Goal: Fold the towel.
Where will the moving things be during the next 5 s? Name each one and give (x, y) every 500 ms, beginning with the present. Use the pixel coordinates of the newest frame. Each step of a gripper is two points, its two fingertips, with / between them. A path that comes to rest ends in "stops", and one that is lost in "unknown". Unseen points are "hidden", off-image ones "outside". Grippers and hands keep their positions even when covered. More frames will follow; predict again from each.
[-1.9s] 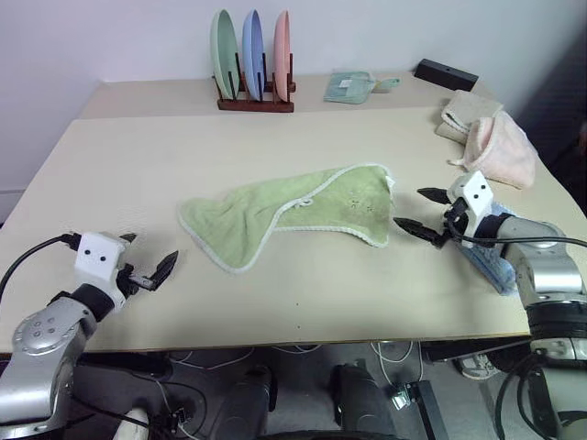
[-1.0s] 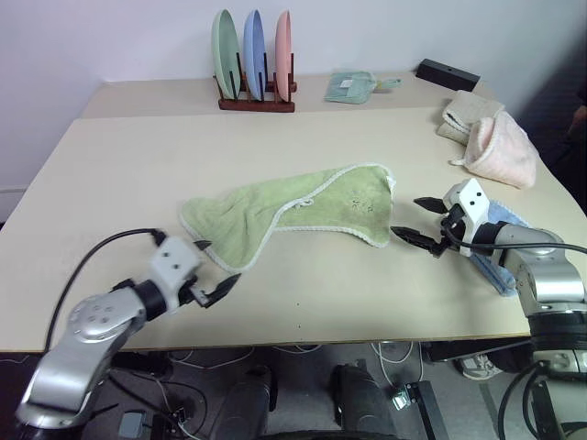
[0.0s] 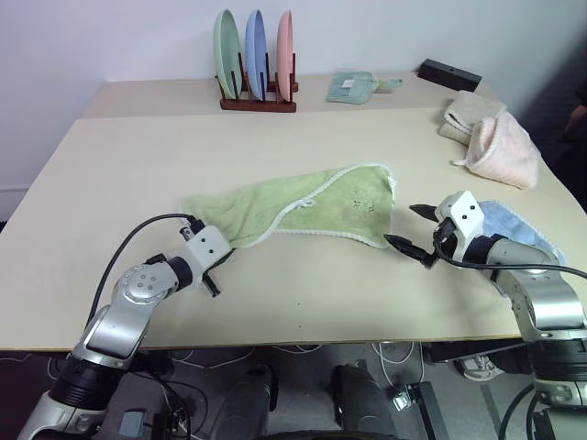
green towel: (293, 209) (268, 223) (260, 226) (252, 229) (251, 228) (261, 233) (273, 242) (280, 233) (286, 218) (257, 119) (265, 202)
left gripper: (229, 246)/(236, 248) (180, 269)/(186, 272) (177, 279)/(183, 282) (175, 289)/(181, 291) (180, 284)/(186, 286) (184, 277)/(190, 280) (188, 272)/(194, 275) (182, 244)/(188, 247) (172, 211)/(178, 213) (125, 113)/(130, 115) (129, 223)/(134, 224)
right gripper: (408, 206)/(383, 235) (383, 163)/(360, 192) (363, 166)/(346, 187) (343, 169)/(333, 181) (344, 176)/(328, 194) (358, 197)/(347, 210) (389, 210)/(375, 231) (392, 192)/(384, 207) (389, 166)/(387, 173) (388, 87)/(388, 93) (402, 192)/(398, 201)

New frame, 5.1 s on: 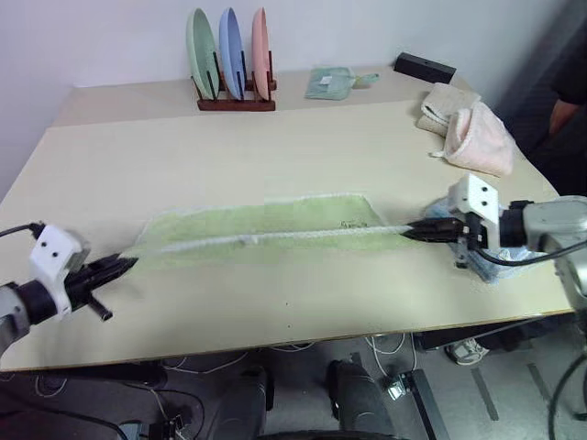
green towel: (270, 230) (266, 242) (263, 242) (262, 242) (262, 242) (262, 242) (266, 241) (286, 241) (301, 241) (296, 242) (294, 242)
left gripper: (134, 258)/(138, 258) (148, 243)/(152, 245) (133, 234)/(159, 245) (115, 216)/(151, 225) (213, 214)/(241, 238) (259, 225)/(283, 256) (259, 229)/(283, 260) (262, 230)/(285, 261) (267, 228)/(289, 260) (266, 229)/(289, 261) (261, 231)/(283, 261)
right gripper: (405, 225)/(401, 233) (384, 201)/(380, 208) (384, 186)/(373, 211) (414, 183)/(393, 209) (406, 233)/(384, 243) (374, 243)/(371, 246) (377, 224)/(378, 229) (396, 223)/(395, 227) (383, 214)/(378, 223) (359, 214)/(348, 233) (351, 206)/(341, 223)

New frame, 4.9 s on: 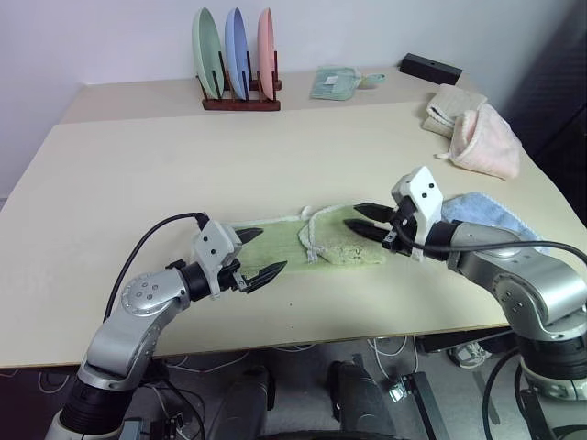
green towel: (293, 242) (294, 243) (295, 243) (295, 244) (244, 235) (250, 233) (259, 241) stops
left gripper: (264, 229)/(287, 261) (248, 237)/(264, 258) (233, 244)/(241, 254) (219, 241)/(222, 244) (163, 219)/(165, 222) (234, 223)/(238, 225) (276, 255)/(282, 256) (265, 252)/(272, 255) (244, 239)/(253, 243) (212, 224)/(225, 227) (219, 236)/(226, 236)
right gripper: (353, 206)/(343, 221) (341, 206)/(331, 231) (329, 206)/(319, 241) (319, 207)/(310, 250) (321, 212)/(310, 255) (330, 209)/(317, 250) (338, 209)/(323, 248) (317, 221)/(306, 246) (288, 236)/(284, 243) (301, 232)/(294, 246) (309, 215)/(296, 253)

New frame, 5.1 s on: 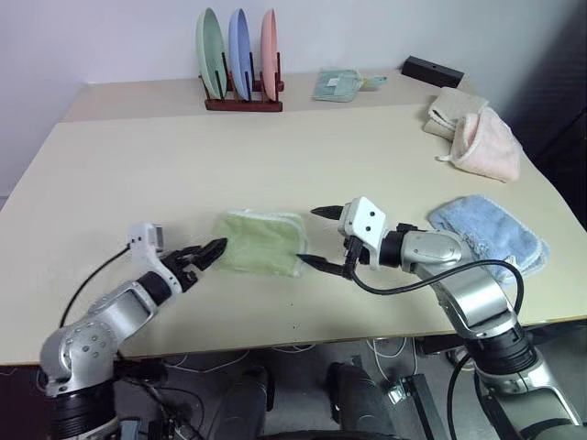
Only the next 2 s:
green towel: (260, 244) (264, 235) (228, 224) (151, 227) (73, 230)
left gripper: (222, 240)/(227, 239) (245, 237)/(249, 238) (197, 224)/(201, 229) (99, 221)/(103, 235) (0, 218)/(5, 240)
right gripper: (310, 211)/(296, 255) (308, 210)/(294, 256) (313, 208)/(298, 253) (321, 204)/(305, 247) (329, 200)/(313, 241)

